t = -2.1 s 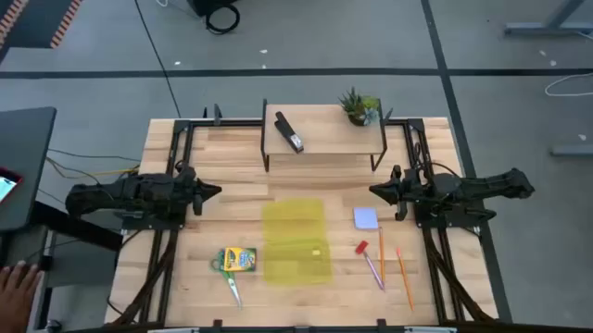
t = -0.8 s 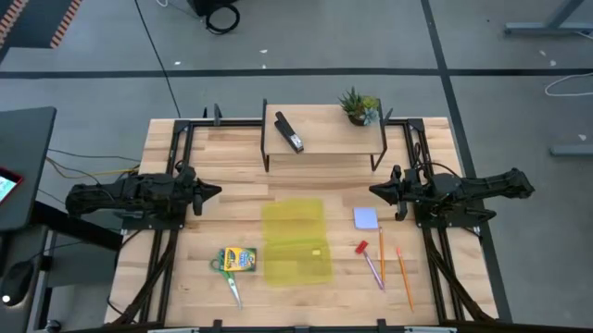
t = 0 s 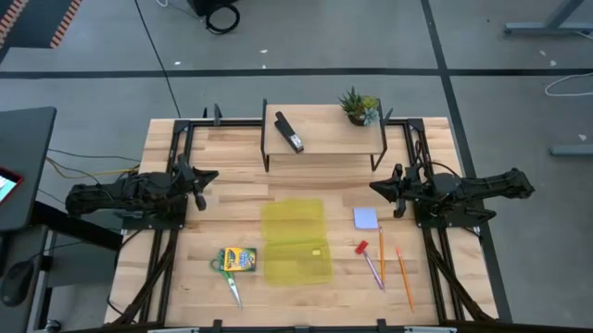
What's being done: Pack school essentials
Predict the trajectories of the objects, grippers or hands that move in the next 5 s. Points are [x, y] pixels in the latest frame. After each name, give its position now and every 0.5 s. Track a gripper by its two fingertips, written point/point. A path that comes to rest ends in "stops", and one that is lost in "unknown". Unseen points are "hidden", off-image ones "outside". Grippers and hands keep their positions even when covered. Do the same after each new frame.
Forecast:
robot's right gripper: [369, 185]/[369, 184] [371, 176]/[371, 176] [366, 187]/[366, 186] [361, 202]/[361, 201] [350, 214]/[351, 207] [343, 217]/[345, 208] [344, 219]/[348, 212] [346, 232]/[350, 223] [367, 252]/[373, 242] [375, 255]/[385, 246] [379, 245]/[390, 242]

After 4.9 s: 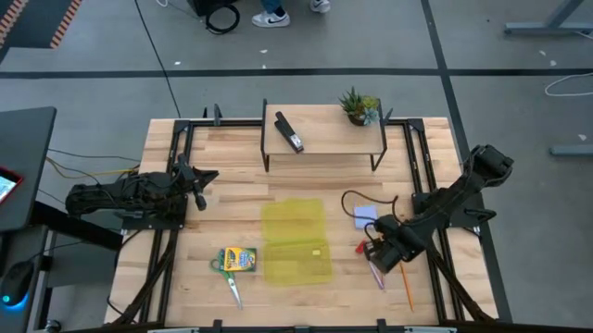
yellow-orange pencil: [382, 256] [382, 256] [382, 256] [382, 256] [382, 256] [383, 255] [385, 253] [386, 250] [387, 248] [385, 240] [373, 228]
robot's right gripper: [379, 248]/[391, 245] [377, 243]/[388, 241] [377, 242]/[388, 241] [378, 242]/[388, 241] [381, 241]/[385, 241] [382, 240]/[383, 240] [383, 240]/[384, 240] [384, 237]/[385, 237] [384, 235]/[385, 235] [382, 226]/[383, 225] [367, 214]/[368, 214]

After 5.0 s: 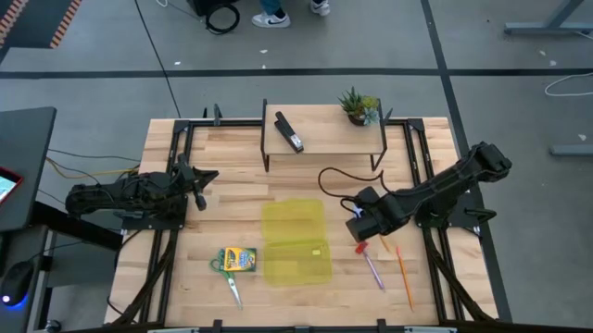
yellow-orange pencil: [373, 228] [355, 231] [333, 240] [323, 239] [313, 238] [304, 237] [305, 240] [306, 240] [306, 241] [305, 257] [304, 254]
robot's right gripper: [367, 214]/[368, 214] [344, 218]/[345, 217] [322, 232]/[323, 231] [306, 234]/[307, 232] [290, 232]/[290, 230] [286, 244]/[286, 243] [289, 246]/[289, 244] [290, 246]/[290, 245] stops

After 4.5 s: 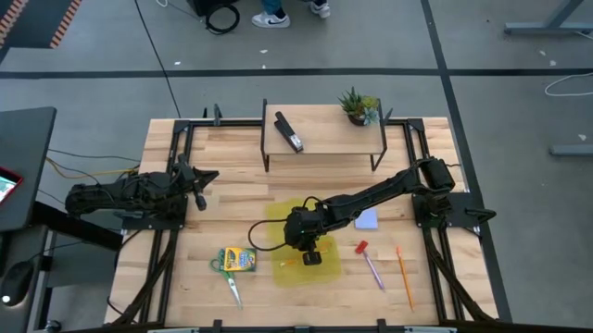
robot's right gripper: [293, 249]/[292, 244] [293, 249]/[292, 243] [295, 238]/[294, 232] [302, 234]/[301, 228] [313, 230]/[312, 223] [338, 226]/[337, 219] [350, 227]/[349, 217] [358, 227]/[356, 218] [363, 229]/[360, 220] [366, 240]/[369, 231] [361, 253]/[366, 246]

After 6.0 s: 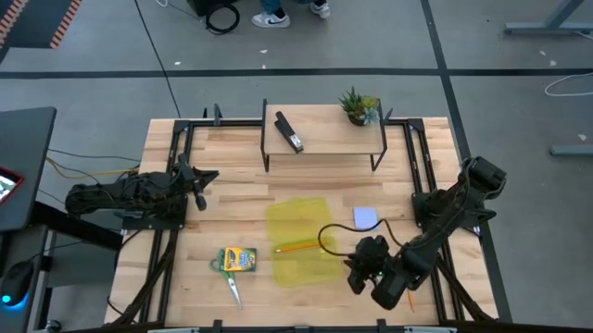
robot's right gripper: [345, 262]/[348, 257] [352, 247]/[356, 243] [351, 252]/[358, 243] [358, 257]/[365, 248] [363, 261]/[369, 251] [365, 261]/[369, 254] [367, 259]/[368, 256] [367, 260]/[369, 258] [363, 263]/[364, 261] [356, 261]/[357, 259] [352, 256]/[353, 253]

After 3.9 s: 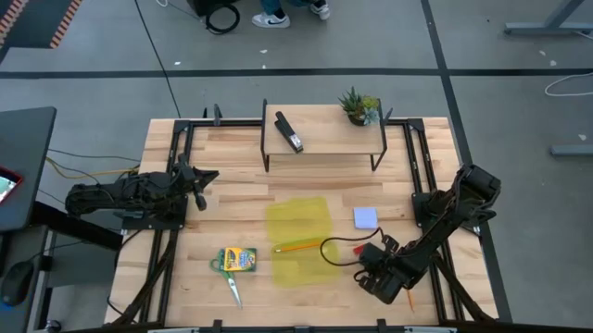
robot's right gripper: [364, 263]/[365, 261] [357, 261]/[358, 259] [353, 257]/[354, 254] [344, 251]/[345, 248] [332, 246]/[332, 242] [318, 243]/[318, 240] [307, 244]/[306, 241] [301, 248]/[300, 245] [304, 247]/[303, 243] [302, 246]/[301, 239] [320, 248]/[320, 242]

